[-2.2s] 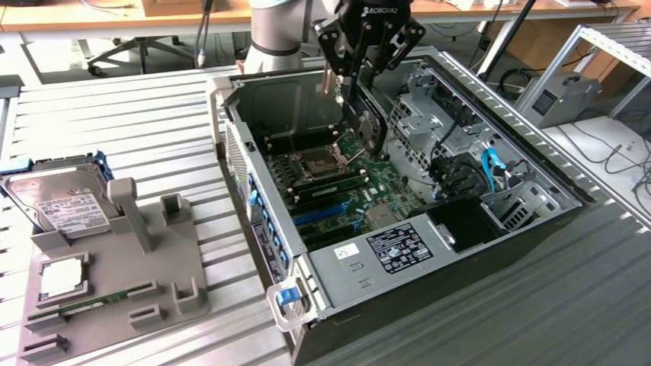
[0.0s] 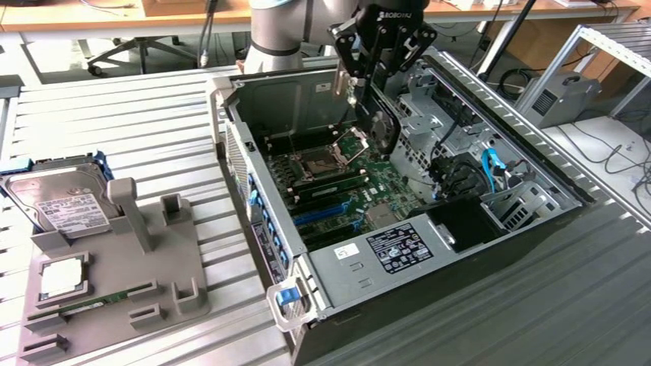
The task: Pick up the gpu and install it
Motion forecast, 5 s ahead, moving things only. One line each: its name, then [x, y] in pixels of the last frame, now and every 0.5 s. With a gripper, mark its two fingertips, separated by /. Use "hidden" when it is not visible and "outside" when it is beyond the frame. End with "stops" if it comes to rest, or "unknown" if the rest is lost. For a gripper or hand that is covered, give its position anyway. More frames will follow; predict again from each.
gripper: [374, 98]/[362, 100] [373, 101]/[361, 102] [372, 103]/[361, 104] [372, 104]/[361, 106] [371, 106]/[360, 108] [371, 108]/[360, 110] stops

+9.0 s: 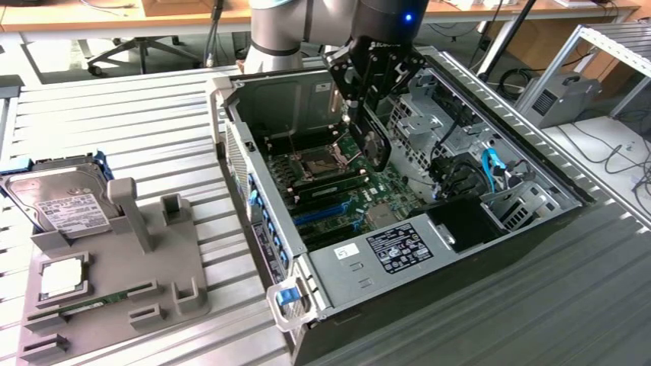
graphics card with black fan: [365, 133] [365, 133] [364, 135] [364, 136] [363, 137] [362, 138] [361, 139] stops
gripper: [367, 118]/[356, 119] [367, 118]/[356, 120] [366, 119]/[355, 121] [366, 120]/[355, 121] [365, 121]/[354, 122] [365, 122]/[354, 124] [363, 125]/[353, 126] [363, 126]/[352, 127] [360, 130]/[350, 132] stops

